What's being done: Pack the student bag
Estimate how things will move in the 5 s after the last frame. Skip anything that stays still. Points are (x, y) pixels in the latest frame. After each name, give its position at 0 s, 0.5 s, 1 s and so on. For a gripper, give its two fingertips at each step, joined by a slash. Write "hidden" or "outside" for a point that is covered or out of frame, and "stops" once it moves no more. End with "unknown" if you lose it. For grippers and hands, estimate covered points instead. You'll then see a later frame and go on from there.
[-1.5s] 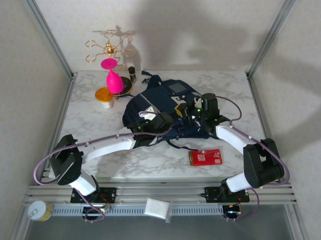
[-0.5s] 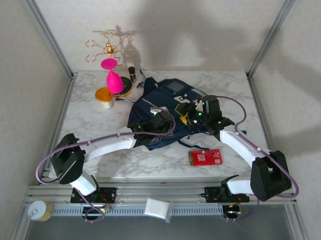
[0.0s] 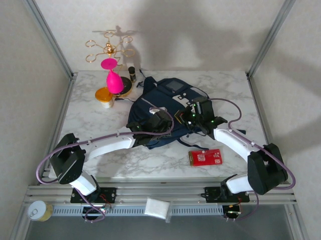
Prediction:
navy blue backpack: (166, 111) (174, 109) (182, 107) (182, 107) (182, 107) (182, 107) (183, 107) (181, 108) stops
robot's left gripper: (169, 127)/(169, 127) (165, 127)/(165, 127) (183, 116)/(188, 117) (187, 120)/(193, 122) (189, 120)/(190, 121) (181, 120)/(181, 120) (182, 120)/(182, 120) (182, 120)/(182, 120) (176, 120)/(176, 120) (164, 123)/(164, 123) (166, 124)/(166, 124)
robot's right gripper: (176, 116)/(176, 116) (200, 106)/(200, 106) (201, 104)/(201, 104) (200, 105)/(200, 105) (200, 104)/(200, 105) (203, 104)/(203, 104) (194, 110)/(198, 116) (190, 110)/(191, 114) (188, 112)/(188, 112) (203, 108)/(203, 108) (190, 106)/(194, 112)

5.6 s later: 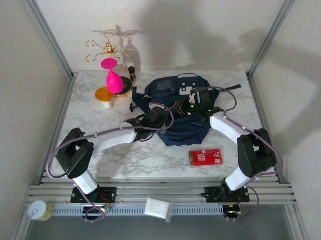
navy blue backpack: (180, 109) (173, 110) (174, 109) stops
flat red box: (205, 157) (205, 157) (205, 157) (205, 157) (205, 157) (206, 157) (206, 157) (207, 151) (206, 149) (205, 148) (205, 145)
robot's left gripper: (161, 123)/(162, 123) (155, 118)/(155, 118) (151, 117)/(155, 117) (160, 136)/(169, 137) (184, 147)/(192, 149) (188, 146)/(195, 147) (193, 149)/(199, 150) (192, 152)/(198, 152) (193, 147)/(199, 147) (193, 150)/(198, 150) (193, 150)/(195, 150)
robot's right gripper: (174, 107)/(175, 108) (179, 107)/(180, 107) (180, 105)/(183, 108) (203, 127)/(214, 135) (205, 152)/(216, 164) (206, 157)/(216, 170) (207, 155)/(215, 167) (210, 136)/(218, 145) (208, 143)/(216, 152) (206, 145)/(213, 154) (204, 143)/(210, 149)

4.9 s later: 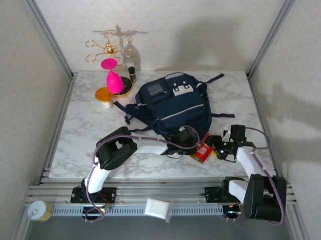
flat red box: (204, 148) (210, 136) (215, 125) (215, 123) (210, 121) (205, 120) (202, 119) (204, 119) (202, 115) hidden hidden
robot's left gripper: (193, 150)/(195, 150) (193, 150)/(195, 150) (189, 138)/(195, 140) (175, 113)/(185, 121) (173, 113)/(181, 123) (176, 110)/(179, 113) (176, 102)/(181, 107) (168, 110)/(176, 120) (172, 103)/(174, 106) (178, 101)/(178, 101) (188, 109)/(189, 109)
robot's right gripper: (204, 143)/(210, 151) (207, 145)/(208, 146) (219, 126)/(219, 127) (219, 122)/(219, 122) (218, 120)/(218, 121) (215, 119)/(215, 119) (206, 119)/(206, 119) (208, 120)/(208, 120) (208, 116)/(208, 117) (199, 110)/(199, 110) (191, 106)/(192, 106)

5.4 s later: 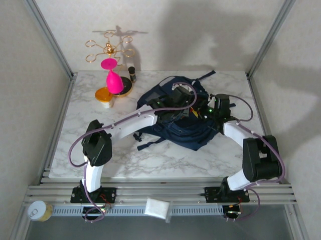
robot's left gripper: (185, 106)/(186, 106) (186, 108)/(187, 108) (172, 107)/(182, 106) (155, 115)/(164, 112) (163, 118)/(170, 114) (155, 114)/(163, 110) (149, 115)/(156, 110) (149, 116)/(156, 111) (154, 119)/(161, 114) (171, 117)/(171, 115) (169, 113)/(169, 113)
robot's right gripper: (190, 104)/(193, 109) (205, 110)/(207, 114) (204, 112)/(209, 116) (192, 119)/(197, 123) (186, 122)/(194, 125) (163, 132)/(171, 135) (167, 129)/(173, 131) (171, 128)/(173, 129) (175, 126)/(176, 126) (177, 128)/(177, 128) (190, 127)/(190, 128)

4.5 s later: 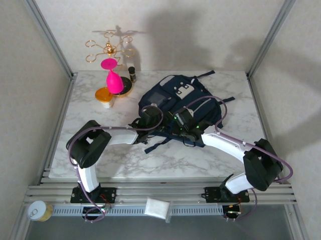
robot's left gripper: (171, 117)/(171, 115) (169, 113)/(169, 113) (168, 116)/(172, 110) (175, 120)/(175, 119) (160, 112)/(160, 112) (164, 114)/(165, 112) (169, 116)/(170, 115) (170, 118)/(172, 115) (180, 126)/(182, 119) (181, 132)/(183, 125) (182, 125)/(182, 125)
robot's right gripper: (177, 128)/(177, 128) (190, 128)/(190, 128) (184, 130)/(184, 130) (186, 130)/(187, 130) (191, 130)/(191, 130) (188, 130)/(189, 130) (187, 131)/(192, 131) (187, 136)/(191, 136) (190, 135)/(190, 135) (191, 134)/(192, 134) (192, 132)/(193, 132)

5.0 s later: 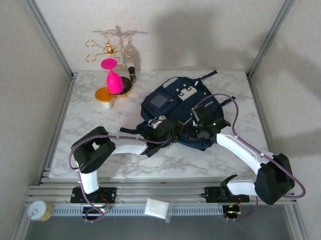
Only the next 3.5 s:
navy blue backpack: (183, 113) (169, 114) (162, 114) (161, 114) (159, 113) (157, 112) stops
robot's left gripper: (182, 125)/(182, 125) (151, 118)/(151, 118) (147, 128)/(151, 121) (150, 123)/(150, 123) (142, 119)/(142, 119) (124, 122)/(136, 112) (82, 133)/(99, 125) (89, 119)/(107, 115)
robot's right gripper: (192, 132)/(193, 132) (189, 128)/(189, 128) (174, 130)/(174, 130) (178, 129)/(178, 129) (179, 121)/(179, 121) (192, 107)/(210, 107) (219, 121)/(235, 125) (215, 115)/(231, 117)

